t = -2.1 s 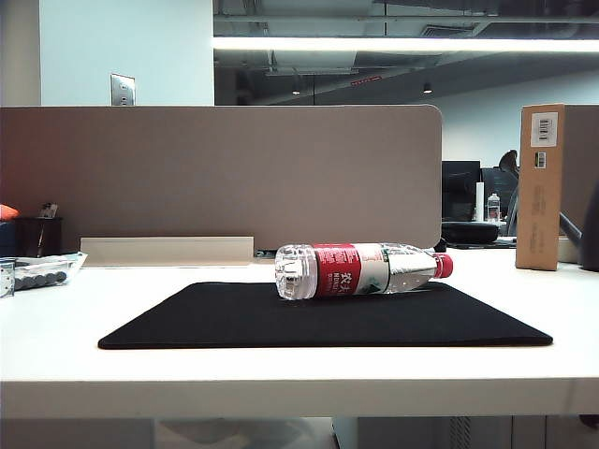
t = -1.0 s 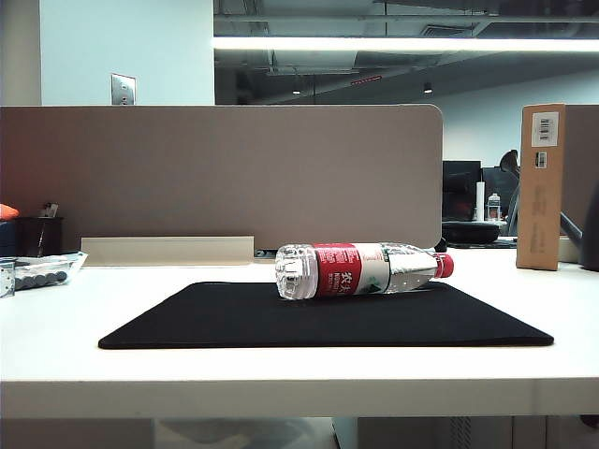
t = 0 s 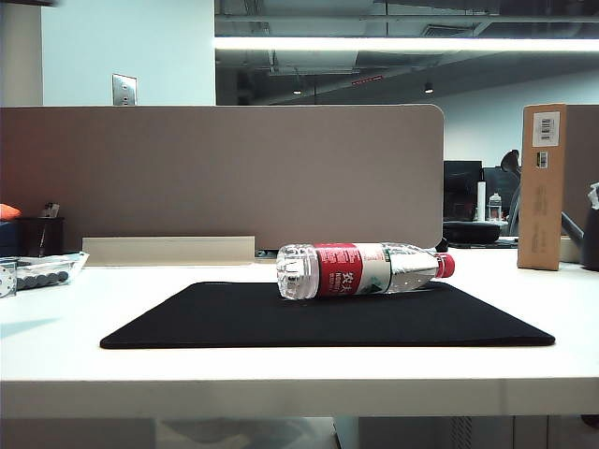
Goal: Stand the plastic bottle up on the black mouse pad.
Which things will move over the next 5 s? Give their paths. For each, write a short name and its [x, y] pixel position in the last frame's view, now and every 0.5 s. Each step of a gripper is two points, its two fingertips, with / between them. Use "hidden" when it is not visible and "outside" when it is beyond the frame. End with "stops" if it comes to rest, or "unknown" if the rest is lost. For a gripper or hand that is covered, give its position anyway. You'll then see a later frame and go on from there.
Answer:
clear plastic water bottle with red cap and label: [360, 270] [360, 270] [360, 270] [360, 270] [360, 270] [359, 271] [358, 271] [356, 272] [355, 273] [353, 274] [334, 276]
robot's left gripper: [67, 3]/[70, 1] [268, 112]/[270, 111] [334, 179]/[337, 181] [328, 208]/[329, 209] [317, 228]/[325, 235] [314, 257]/[328, 272] [314, 264]/[326, 275] [304, 285]/[328, 304] [304, 286]/[342, 298] [322, 284]/[358, 291] [287, 298]/[322, 307]
robot's right gripper: [597, 189]/[597, 189] [597, 189]/[597, 189] outside outside outside outside outside outside outside stops

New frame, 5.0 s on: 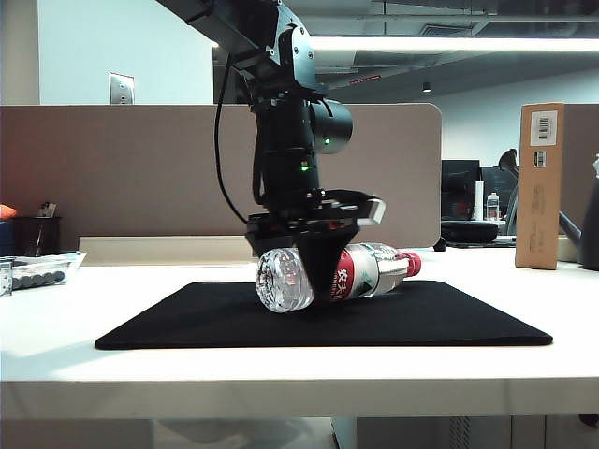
clear plastic water bottle with red cap and label: [334, 276] [336, 274] [347, 267] [373, 213] [395, 193] [387, 153] [384, 166] [369, 183] [350, 181] [346, 209] [349, 209]
robot's left gripper: [289, 297]/[324, 306] [290, 298]/[310, 303] [301, 294]/[321, 299] [354, 242]/[379, 241] [385, 233]/[411, 228] [387, 191]/[411, 182] [377, 232]/[403, 228] [356, 228]/[383, 226] [349, 250]/[378, 249] [340, 267]/[368, 268] [344, 274]/[372, 275]

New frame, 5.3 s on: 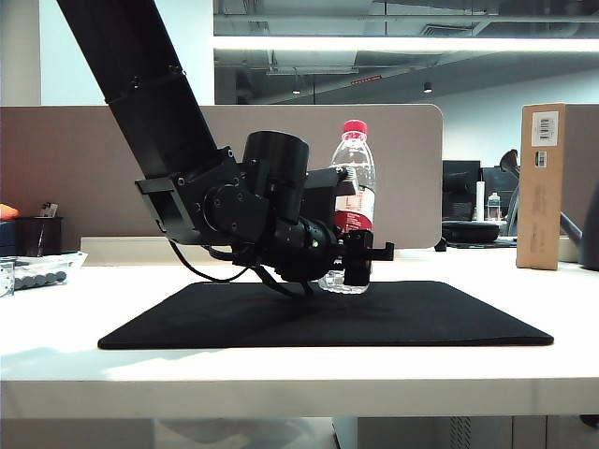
robot's left gripper: [343, 276]/[373, 278] [330, 293]/[389, 298] [326, 289]/[385, 291] [320, 288]/[377, 289] [320, 228]/[377, 221] [315, 127]/[370, 114] outside outside outside stops
robot's right gripper: outside outside outside outside outside outside outside [586, 144]/[586, 144] [592, 121]/[592, 121] stops

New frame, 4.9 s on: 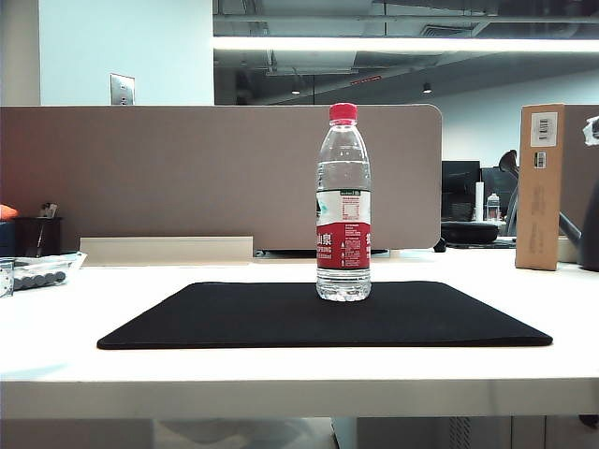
robot's right gripper: [592, 122]/[592, 122] [592, 123]/[592, 123] [592, 123]/[592, 123] [592, 123]/[592, 123] [592, 123]/[592, 123] [592, 123]/[592, 123] [592, 123]/[592, 123] [592, 123]/[592, 123] [592, 123]/[592, 123] outside outside

